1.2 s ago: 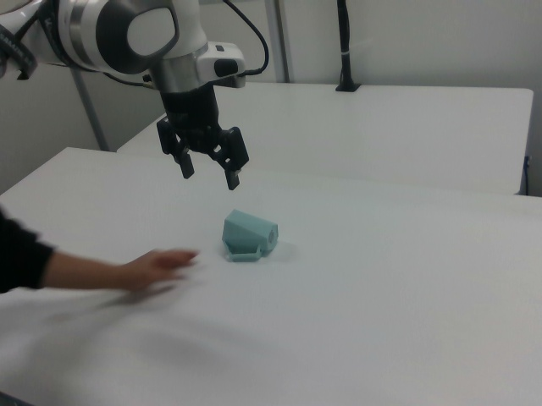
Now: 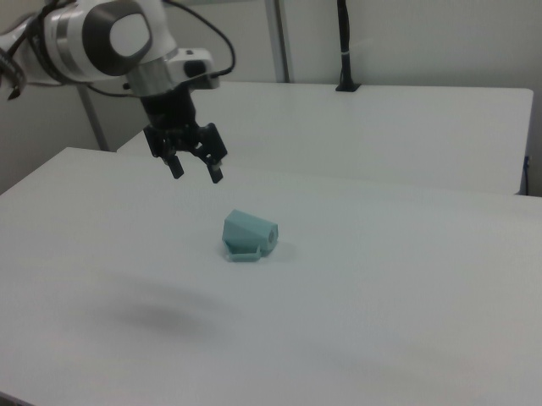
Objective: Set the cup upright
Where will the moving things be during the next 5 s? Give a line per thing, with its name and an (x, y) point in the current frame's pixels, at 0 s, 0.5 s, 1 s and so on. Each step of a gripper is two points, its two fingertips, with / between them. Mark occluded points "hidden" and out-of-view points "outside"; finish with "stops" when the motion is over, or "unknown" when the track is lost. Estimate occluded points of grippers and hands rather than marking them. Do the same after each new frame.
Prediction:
teal hexagonal cup with handle: (249, 234) (249, 234) (249, 234) (249, 234) (249, 235) (250, 235) (249, 233) (241, 222) (232, 226) (220, 248) (210, 268)
gripper: (217, 178)/(181, 174) (209, 179)/(185, 186) (206, 190)/(194, 211) (225, 208)/(218, 233) (242, 207)/(235, 230) (251, 215)/(250, 220) (252, 215)/(251, 219) (244, 205)/(244, 207) (239, 200)/(237, 200) (223, 227)/(221, 226) (228, 273)/(226, 271)

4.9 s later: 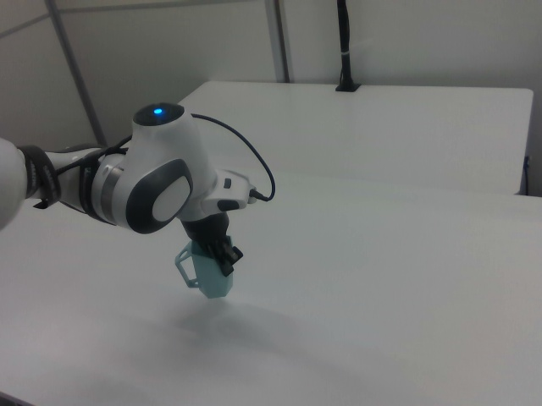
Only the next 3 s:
gripper: (229, 272)/(227, 271) (227, 274)/(225, 272) (229, 281)/(225, 278) (232, 277)/(210, 259) (229, 209)/(199, 189) (241, 191)/(202, 180) (237, 186)/(198, 176)

